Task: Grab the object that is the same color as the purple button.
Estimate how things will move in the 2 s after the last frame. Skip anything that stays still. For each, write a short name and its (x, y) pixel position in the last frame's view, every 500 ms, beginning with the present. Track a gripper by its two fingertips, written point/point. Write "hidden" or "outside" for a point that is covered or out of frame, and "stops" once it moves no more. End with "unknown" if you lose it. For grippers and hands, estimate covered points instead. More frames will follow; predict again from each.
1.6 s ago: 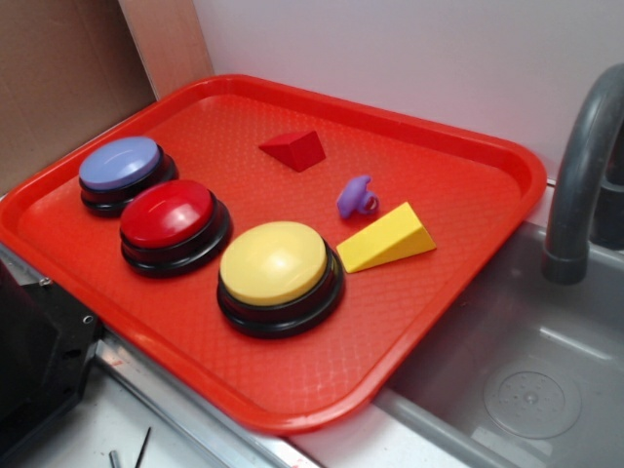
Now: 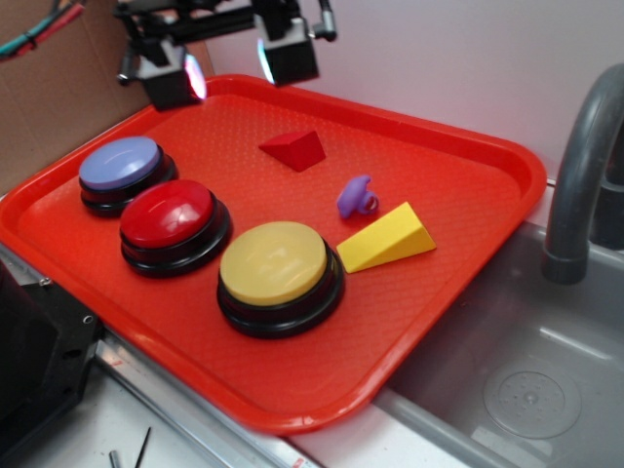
purple toy ring: (357, 197) (357, 197) (358, 196) (356, 192) (338, 181)
robot's right gripper: (199, 102)/(289, 79) (283, 164)/(363, 148) (320, 199)/(395, 186) (341, 209)/(388, 200) (314, 138)/(353, 135)

